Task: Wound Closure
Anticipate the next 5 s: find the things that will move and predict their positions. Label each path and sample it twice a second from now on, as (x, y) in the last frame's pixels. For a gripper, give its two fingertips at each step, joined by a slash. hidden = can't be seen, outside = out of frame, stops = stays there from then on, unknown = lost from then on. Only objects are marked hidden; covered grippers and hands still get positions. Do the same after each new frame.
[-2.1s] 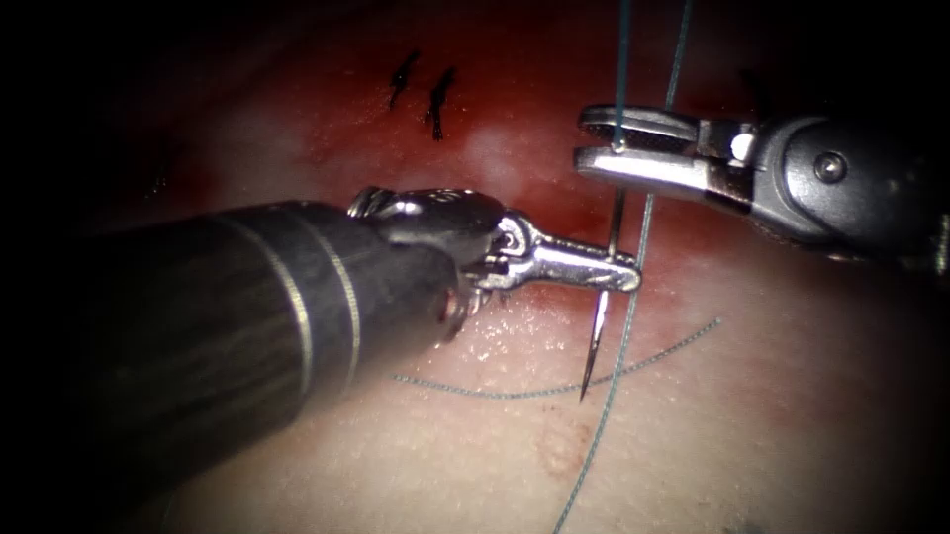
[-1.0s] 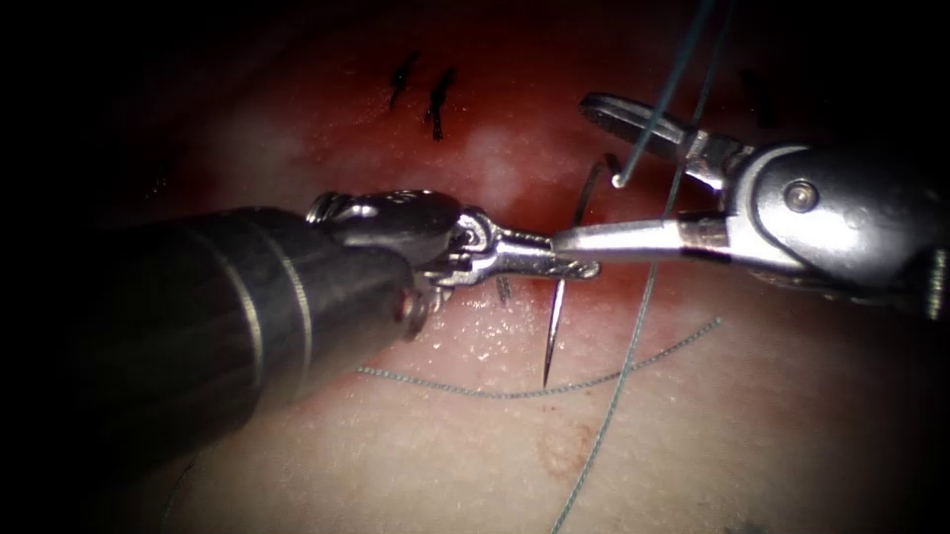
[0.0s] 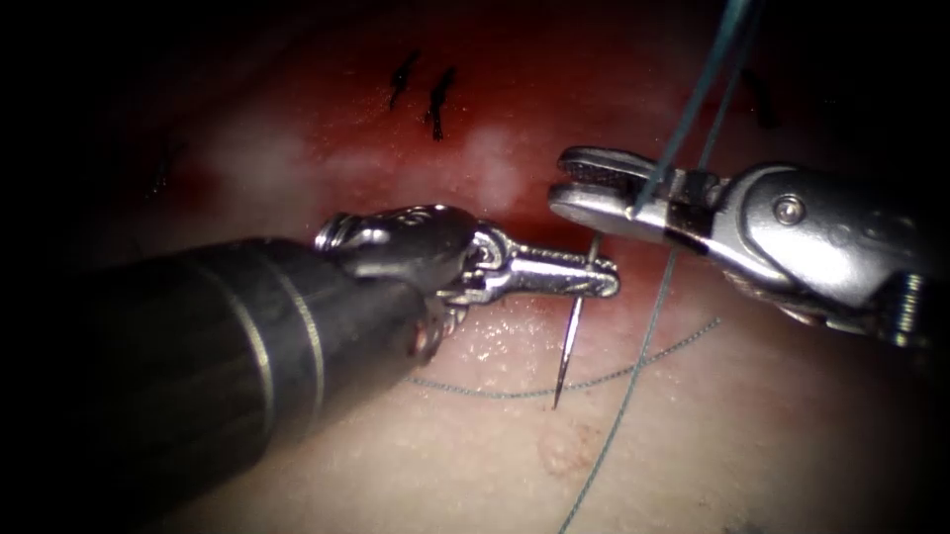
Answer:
curved suture needle: (585, 285) (628, 247) (627, 208) (616, 175) (592, 155) (575, 152) (568, 164) (558, 193) (552, 214) (553, 210) (539, 214)
blue suture thread: (672, 252) (672, 246) (647, 235) (631, 221) (616, 221) (609, 228) (605, 236) (596, 254) (590, 264) (594, 247) (580, 234)
left gripper: (616, 273)/(616, 288) (570, 219)/(607, 322) (523, 249)/(549, 322) (530, 266)/(539, 295) (566, 272)/(571, 287) (571, 285)/(576, 303) (565, 290)/(571, 312) (561, 291)/(567, 313) (554, 290)/(561, 312) (549, 311)/(554, 330) (542, 325)/(546, 344)
right gripper: (560, 159)/(549, 197) (605, 133)/(596, 166) (598, 118)/(594, 149) (593, 94)/(588, 124) (574, 84)/(567, 112) (555, 92)/(548, 117) (546, 105)/(540, 132) (531, 138)/(526, 164) (523, 159)/(519, 185) (525, 140)/(521, 167) (500, 139)/(497, 166)

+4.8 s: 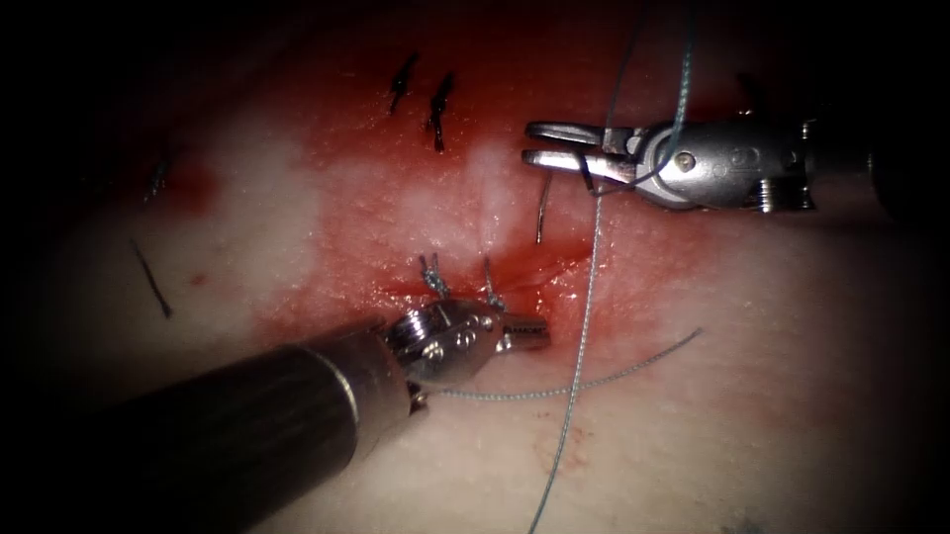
curved suture needle: (554, 208) (518, 223) (525, 238) (535, 254) (535, 271) (541, 254) (542, 244) (538, 238) (539, 248) (550, 307) (560, 216)
blue suture thread: (597, 237) (555, 230) (546, 252) (548, 270) (552, 250) (567, 227) (573, 215) (575, 218) (588, 223) (653, 223) (687, 236)
left gripper: (546, 323)/(549, 341) (536, 326)/(540, 347) (530, 328)/(534, 349) (519, 327)/(523, 346) (499, 315)/(501, 330) (519, 286)/(516, 344) (550, 260)/(544, 348) (561, 266)/(559, 328) (569, 302)/(572, 326) (583, 356)/(586, 380) (599, 277)/(604, 307)
right gripper: (527, 129)/(522, 156) (459, 153)/(459, 181) (479, 179)/(476, 200) (506, 203)/(501, 228) (514, 199)/(513, 249) (562, 178)/(567, 224) (591, 173)/(598, 215) (593, 178)/(600, 219) (591, 182)/(598, 223) (593, 183)/(601, 224) (603, 204)/(611, 244)

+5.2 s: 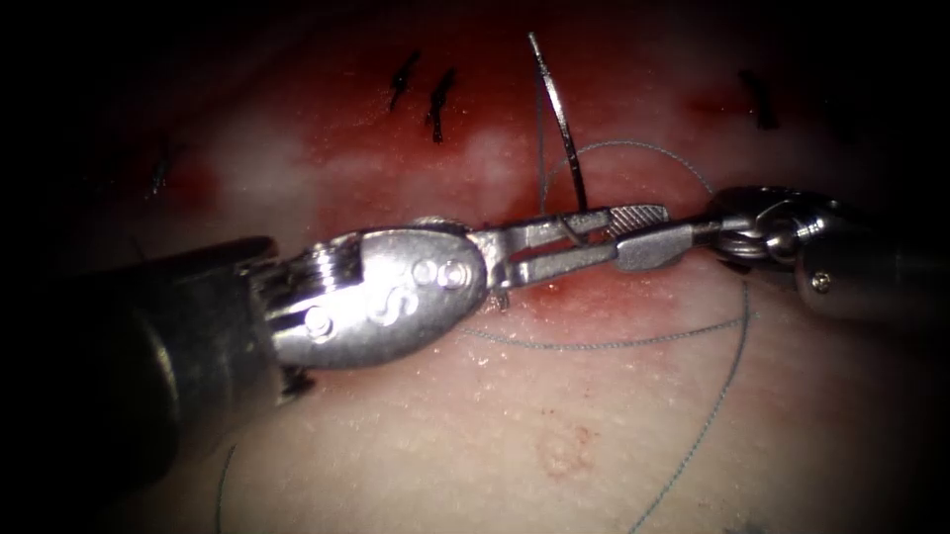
curved suture needle: (568, 144) (595, 185) (595, 203) (595, 216) (601, 221) (616, 225) (617, 222) (603, 220) (593, 231) (580, 238) (574, 217)
blue suture thread: (690, 245) (698, 252) (698, 252) (698, 252) (698, 252) (698, 250) (698, 247) (698, 245) (696, 248) (690, 260) (685, 264)
left gripper: (612, 217)/(617, 251) (631, 277)/(632, 309) (632, 291)/(633, 319) (632, 303)/(633, 328) (623, 291)/(624, 348) (604, 250)/(604, 384) (582, 252)/(583, 351) (557, 261)/(557, 278) (536, 241)/(534, 257) (529, 257)/(527, 269) (534, 274)/(527, 286)
right gripper: (609, 218)/(616, 257) (622, 212)/(631, 240) (605, 201)/(610, 225) (583, 197)/(586, 217) (569, 197)/(569, 213) (578, 184)/(574, 199) (576, 159)/(571, 178) (563, 138)/(562, 162) (555, 140)/(554, 170) (545, 145)/(544, 173) (545, 123)/(542, 151)

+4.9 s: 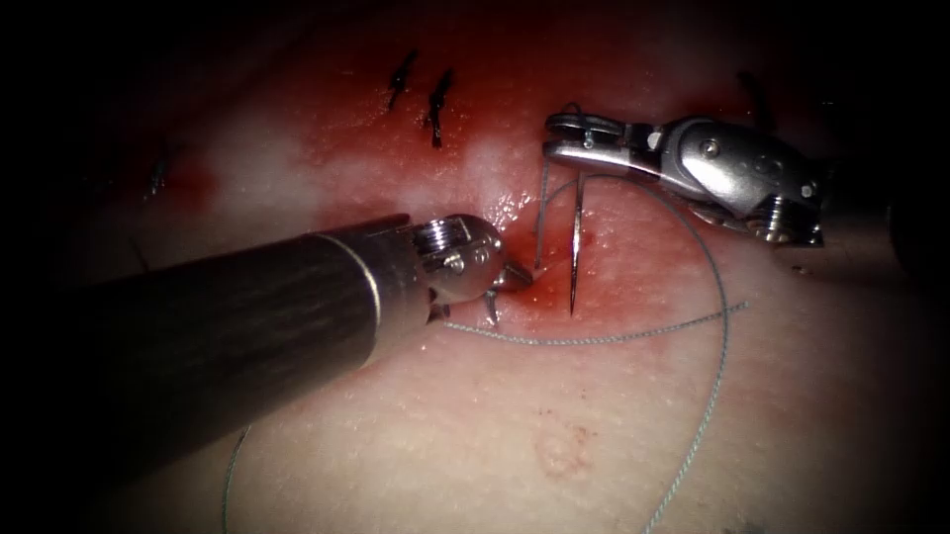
curved suture needle: (577, 218) (562, 211) (549, 211) (549, 236) (554, 240) (563, 220) (566, 211) (559, 217) (552, 224) (547, 231) (541, 239)
blue suture thread: (687, 264) (677, 266) (665, 268) (652, 270) (651, 268) (662, 259) (667, 256) (663, 257) (660, 259) stops
left gripper: (533, 276)/(527, 285) (537, 264)/(529, 292) (539, 255)/(531, 298) (536, 254)/(527, 300) (539, 239)/(533, 287) (556, 205)/(560, 258) (564, 304)/(571, 345) (561, 319)/(567, 357) (559, 334)/(563, 368) (554, 339)/(559, 371) (550, 343)/(554, 372)
right gripper: (548, 123)/(545, 151) (535, 122)/(531, 150) (524, 129)/(520, 157) (525, 163)/(521, 191) (530, 174)/(526, 202) (543, 153)/(539, 184) (544, 145)/(540, 173) (531, 151)/(530, 179) (518, 157)/(520, 186) (510, 166)/(514, 195) (504, 176)/(510, 204)

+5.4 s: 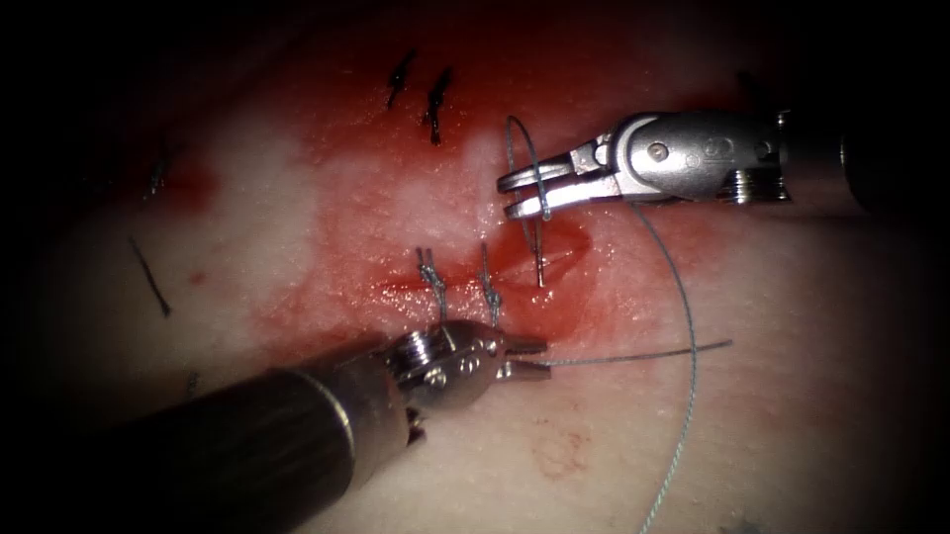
curved suture needle: (537, 245) (540, 252) (522, 268) (548, 321) (553, 298) (549, 275) (555, 299) (576, 394) (567, 448) (499, 395) (427, 348)
blue suture thread: (656, 264) (658, 263) (653, 270) (638, 301) (642, 273) (643, 257) (640, 264) (651, 276) (668, 292) (647, 289) (627, 280)
left gripper: (546, 346)/(551, 372) (534, 355)/(537, 380) (518, 368)/(521, 392) (513, 360)/(516, 384) (546, 324)/(547, 382) (571, 310)/(573, 366) (583, 337)/(587, 361) (609, 438)/(610, 458) (599, 528)/(597, 532) (531, 532)/(531, 532) (453, 484)/(460, 523)
right gripper: (499, 184)/(506, 212) (493, 185)/(503, 211) (473, 206)/(482, 230) (496, 258)/(511, 291) (593, 215)/(620, 268) (659, 178)/(688, 238) (678, 191)/(699, 242) (679, 221)/(683, 253) (648, 165)/(655, 263) (570, 227)/(566, 318) (547, 267)/(545, 295)

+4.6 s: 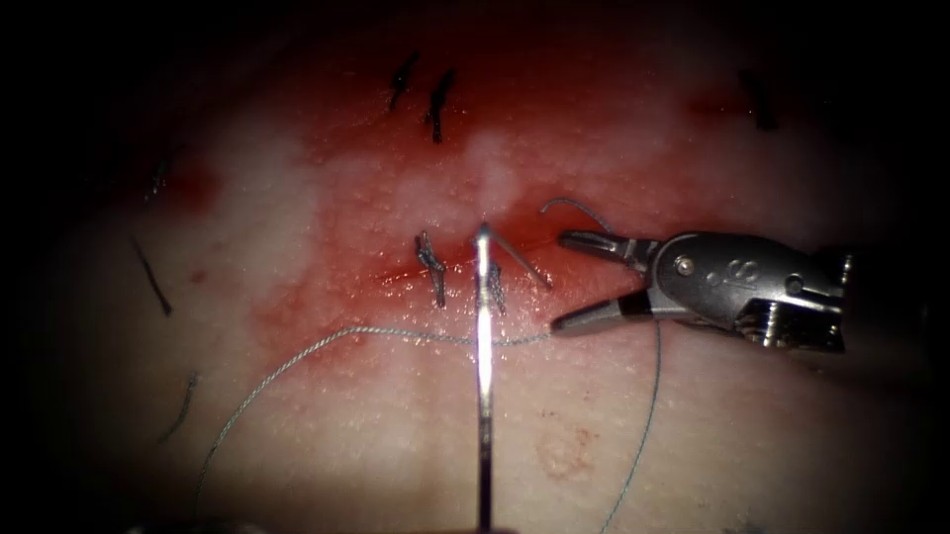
curved suture needle: (485, 386) (413, 338) (330, 188) (248, 187) (241, 186) (234, 186) (231, 184) (234, 181) (236, 177) (243, 177) (256, 183)
blue suture thread: (641, 289) (623, 277) (543, 326) (509, 319) (507, 293) (506, 268) (502, 260) (494, 280) (487, 300) stops
left gripper: (515, 532)/(517, 532) (438, 472)/(445, 521) (352, 268)/(359, 306) (264, 261)/(275, 297) (256, 259)/(267, 294) (248, 257)/(260, 291) (245, 253)/(257, 287) (249, 247)/(261, 280) (253, 241)/(265, 274) (262, 240)/(273, 272) (277, 247)/(288, 278)
right gripper: (558, 237)/(552, 326) (545, 274)/(543, 288) (493, 448)/(490, 466) (427, 485)/(422, 495) (469, 403)/(463, 445) (511, 322)/(504, 394) (547, 285)/(541, 378) (575, 315)/(572, 415) (602, 345)/(603, 452) (605, 348)/(606, 440) (569, 308)/(567, 352)

